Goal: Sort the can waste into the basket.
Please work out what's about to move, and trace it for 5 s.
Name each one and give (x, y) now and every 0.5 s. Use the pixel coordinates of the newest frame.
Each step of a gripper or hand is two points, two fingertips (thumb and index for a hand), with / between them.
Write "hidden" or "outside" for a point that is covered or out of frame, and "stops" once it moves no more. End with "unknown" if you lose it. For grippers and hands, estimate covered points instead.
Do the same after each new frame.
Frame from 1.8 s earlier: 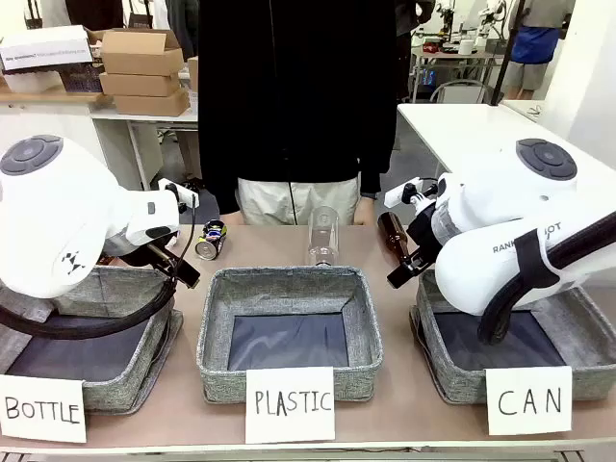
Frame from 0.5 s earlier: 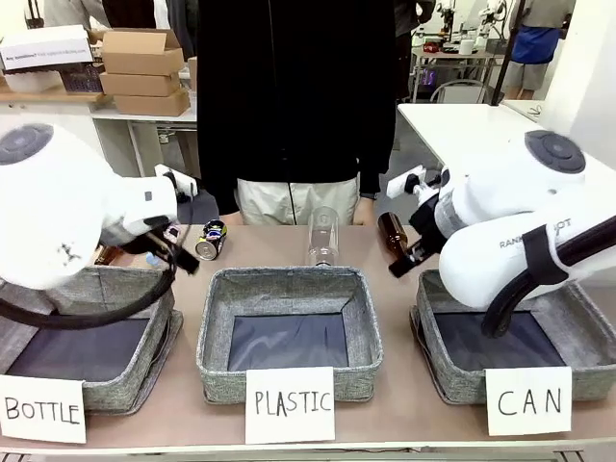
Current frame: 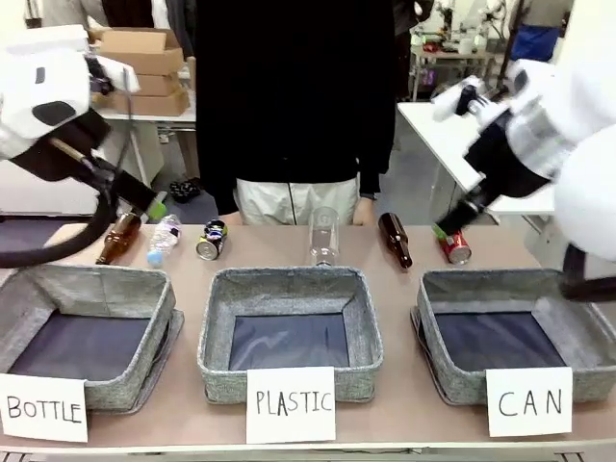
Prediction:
plastic bottle with blue cap: (164, 240) (164, 240) (164, 240) (180, 206) (197, 172) (214, 138) (254, 52) (275, 103) (282, 246) (285, 331) (283, 331)
hand on the left: (243, 231)/(234, 241) (243, 231)/(234, 241) (243, 231)/(234, 241) (239, 197)/(221, 209) (235, 162)/(208, 177) (232, 128)/(195, 145) (268, 45)/(244, 42) (278, 62)/(258, 57) (270, 147)/(251, 153) (251, 211)/(236, 222) (230, 230)/(221, 240)
hand on the right: (356, 226)/(364, 237) (354, 226)/(362, 237) (355, 226)/(363, 237) (354, 226)/(362, 237) (353, 226)/(360, 237) (351, 226)/(359, 237) (352, 226)/(360, 237) (354, 225)/(361, 236) (356, 224)/(363, 234) (351, 224)/(358, 234) (341, 224)/(349, 234)
robot's left gripper: (156, 218)/(117, 195) (150, 248)/(116, 226) (105, 198)/(104, 220) (38, 109)/(72, 169) stops
robot's right gripper: (475, 200)/(439, 231) (495, 219)/(457, 250) (504, 242)/(483, 226) (557, 204)/(564, 144) (548, 209)/(553, 148) (558, 209)/(563, 148) (534, 216)/(517, 169) (499, 221)/(458, 210) (499, 221)/(458, 210) (510, 226)/(466, 220) (507, 215)/(465, 212)

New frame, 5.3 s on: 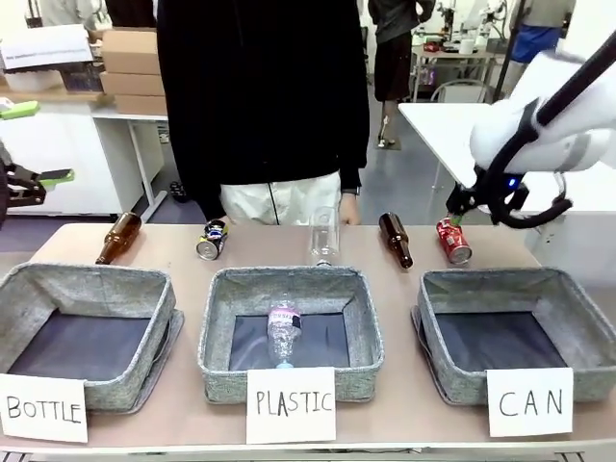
plastic bottle with blue cap: (283, 331) (283, 331) (283, 331) (283, 331) (283, 331) (283, 331) (271, 330) (257, 329) stops
clear plastic bottle: (323, 239) (323, 239) (323, 239) (319, 208) (299, 55) (296, 79) (298, 189) (299, 310) (298, 332) stops
red soda can: (452, 240) (452, 240) (452, 240) (452, 240) (452, 240) (453, 238) (491, 260) (537, 287) (544, 292) (521, 338) (516, 349)
hand on the right: (342, 222)/(349, 232) (328, 225)/(347, 237) (314, 227)/(344, 243) (300, 200)/(336, 217) (283, 56)/(306, 64) (281, 87)/(286, 97) (297, 146)/(307, 159) (317, 201)/(337, 217) (343, 219)/(352, 227) (335, 223)/(342, 229) (334, 225)/(342, 233)
robot's right gripper: (493, 220)/(454, 220) (467, 242)/(433, 239) (468, 245)/(434, 243) (451, 246)/(444, 245) (451, 248)/(446, 247) (457, 246)/(440, 245) (499, 236)/(483, 240) (546, 293)/(542, 303) (542, 293)/(538, 304) (548, 281)/(540, 299) (536, 261)/(523, 262)

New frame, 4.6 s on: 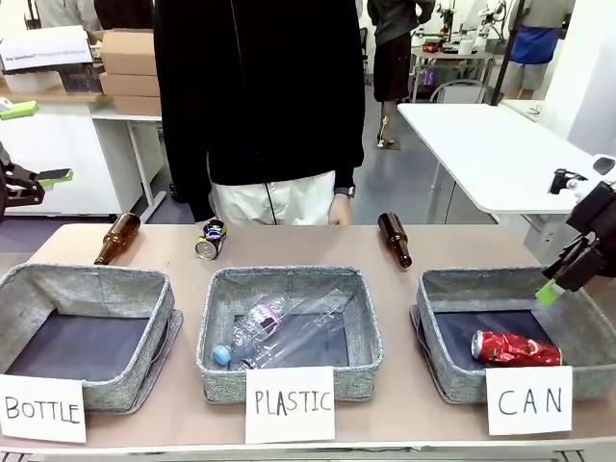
brown glass bottle: (118, 238) (118, 238) (118, 238) (118, 238) (118, 238) (168, 170) (274, 34) (274, 37) (275, 39) (252, 51) (222, 65)
hand on the left: (219, 232)/(211, 242) (222, 233)/(213, 242) (230, 232)/(222, 242) (204, 218)/(190, 225) (156, 211)/(130, 212) (185, 178)/(158, 179) (289, 44)/(281, 51) (289, 39)/(283, 47) (290, 40)/(285, 50) (270, 49)/(260, 62) (244, 61)/(228, 76)
hand on the right: (331, 223)/(339, 229) (335, 225)/(342, 234) (338, 227)/(345, 236) (339, 228)/(347, 237) (340, 228)/(348, 238) (340, 227)/(348, 237) (340, 228)/(348, 238) (329, 220)/(335, 227) (307, 137)/(301, 153) (290, 103)/(280, 124) (275, 87)/(263, 110)
robot's left gripper: (37, 112)/(70, 171) (37, 112)/(70, 171) (37, 111)/(70, 171) (37, 112)/(70, 171) (37, 112)/(70, 171) (37, 112)/(70, 171) (37, 112)/(70, 171) (36, 112)/(69, 171) outside outside outside
robot's right gripper: (548, 280)/(540, 298) (533, 249)/(524, 241) (552, 187)/(587, 141) (547, 200)/(571, 159) stops

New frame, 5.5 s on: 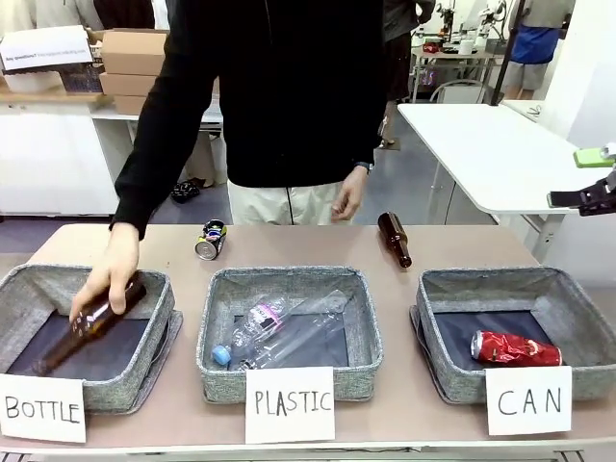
brown glass bottle: (94, 322) (108, 346) stops
black and yellow can: (211, 240) (211, 240) (211, 240) (211, 240) (211, 240) (211, 240) (211, 240) (211, 240) (209, 239) (202, 237) (183, 229)
brown glass bottle: (395, 238) (395, 238) (395, 238) (395, 238) (395, 238) (395, 238) (393, 238) (386, 239) (308, 141) (294, 47) (294, 45)
hand on the left: (119, 311)/(72, 320) (157, 247)/(123, 259) (213, 211)/(198, 223) (235, 228)/(225, 238) (230, 231)/(221, 241) (235, 231)/(226, 241) (244, 230)/(235, 241) stops
hand on the right: (335, 211)/(336, 219) (350, 220)/(356, 227) (344, 224)/(351, 233) (338, 226)/(346, 236) (336, 226)/(344, 236) (339, 224)/(346, 233) (347, 223)/(356, 229) (367, 238)/(391, 244) (298, 136)/(310, 149) (284, 46)/(293, 42) (283, 44)/(293, 40)
robot's left gripper: outside outside outside outside (133, 112)/(126, 157) (216, 218)/(187, 234) (213, 212)/(183, 228) (223, 231)/(190, 240) (218, 245)/(211, 246) (211, 247)/(207, 248) (206, 237)/(189, 240)

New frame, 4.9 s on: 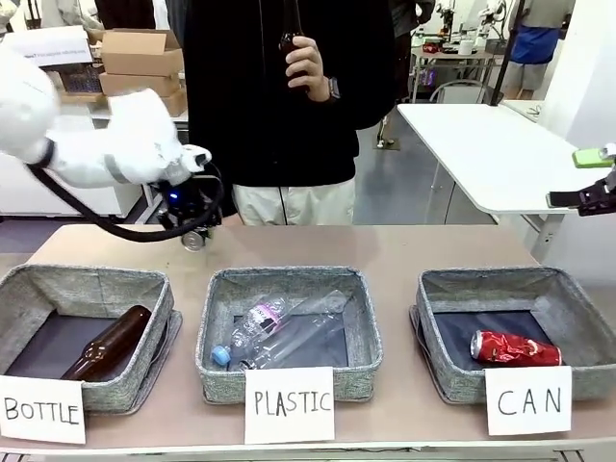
black and yellow can: (196, 231) (164, 229) (153, 234) (142, 240) (140, 241) (220, 229) (355, 231) (473, 298) (479, 309) (472, 325) (471, 328)
brown glass bottle: (294, 45) (294, 45) (294, 46) (294, 46) (289, 49) (282, 48) (276, 46) (276, 45) (279, 46) (277, 46) (273, 44)
hand on the left: (243, 231)/(234, 241) (253, 197)/(247, 208) (269, 140)/(269, 153) (284, 83)/(291, 98) (288, 58)/(299, 74) (290, 59)/(295, 70) (294, 63)/(290, 67) (294, 63)/(290, 68) (296, 64)/(292, 68) (294, 64)/(290, 68) (292, 62)/(286, 66)
hand on the right: (283, 44)/(293, 40) (283, 44)/(294, 40) (283, 44)/(294, 40) (284, 44)/(294, 40) (298, 52)/(298, 67) (329, 128)/(328, 148) (358, 224)/(365, 234) (356, 226)/(363, 236) (354, 227)/(362, 237) stops
robot's left gripper: (214, 240)/(197, 243) (167, 250)/(150, 247) (166, 251)/(149, 248) (166, 251)/(149, 248) (158, 258)/(142, 253) (192, 239)/(177, 232) (401, 266)/(390, 249) (475, 328)/(475, 307) (485, 328)/(483, 306) (480, 331)/(477, 290) (419, 276)/(412, 243)

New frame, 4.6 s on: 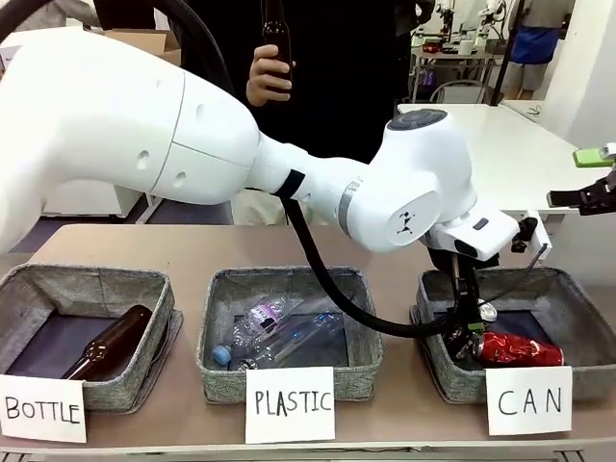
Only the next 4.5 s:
brown glass bottle: (276, 46) (273, 44) (240, 82) (165, 180) (90, 278) (67, 334) (71, 346) stops
hand on the left: (294, 64)/(290, 68) (291, 61)/(285, 66) (260, 95)/(248, 99) (186, 185)/(163, 185) (112, 274)/(77, 271) (84, 312)/(48, 315) (172, 256)/(152, 263) (231, 221)/(220, 227) (232, 226)/(222, 234) (233, 230)/(224, 240)
hand on the right: (352, 228)/(360, 238) (350, 229)/(358, 238) (349, 228)/(357, 237) (348, 226)/(356, 234) (348, 223)/(355, 231) (346, 221)/(354, 228) (340, 224)/(347, 232) (338, 226)/(346, 236) (343, 227)/(350, 236) (347, 227)/(354, 237)
robot's left gripper: (479, 327)/(475, 287) (386, 253)/(377, 222) (171, 176)/(154, 177) outside (13, 121)/(23, 155) (6, 121)/(17, 155) stops

